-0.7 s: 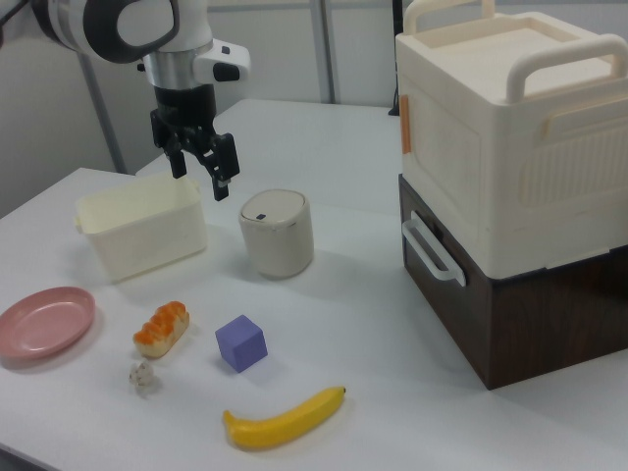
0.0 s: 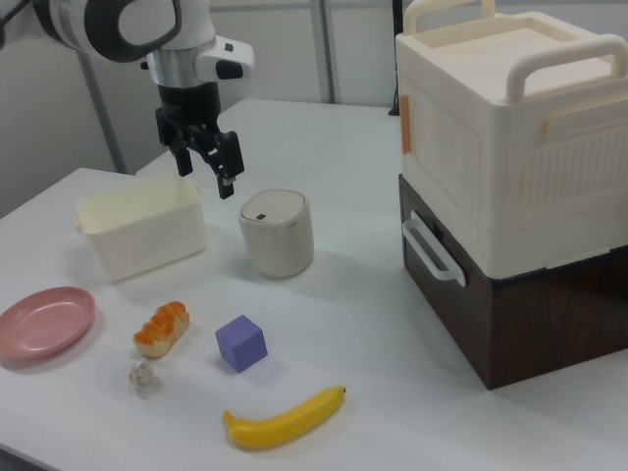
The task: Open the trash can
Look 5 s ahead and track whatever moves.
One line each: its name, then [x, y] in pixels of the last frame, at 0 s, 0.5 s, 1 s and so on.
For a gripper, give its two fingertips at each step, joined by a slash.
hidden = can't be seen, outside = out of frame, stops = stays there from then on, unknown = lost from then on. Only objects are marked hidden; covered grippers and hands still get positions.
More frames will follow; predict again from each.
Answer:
black robot gripper: [185, 174]/[227, 196] [185, 174]/[227, 196] [185, 174]/[227, 196] [189, 175]/[230, 196] [195, 177]/[235, 195] [202, 180]/[241, 195] [229, 198]/[254, 208] [257, 217]/[267, 221] stops

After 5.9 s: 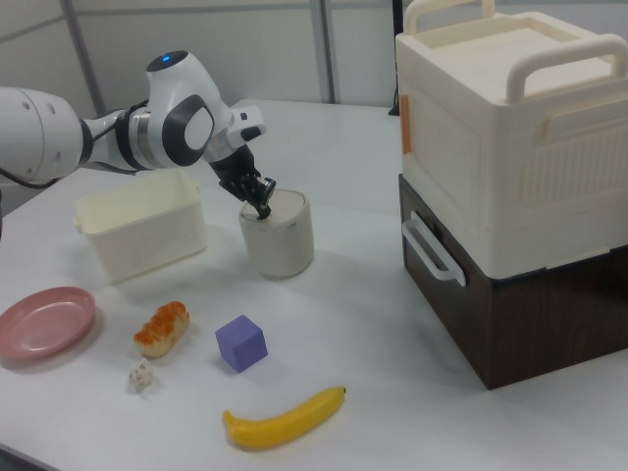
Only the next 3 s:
small beige trash can: [278, 234] [279, 234] [279, 227] [280, 220] stops
black robot gripper: [260, 216]/[266, 217] [261, 215]/[267, 216] [248, 189]/[254, 190] [234, 162]/[240, 164] [202, 162]/[227, 170] [179, 163]/[219, 177] [194, 165]/[234, 182]

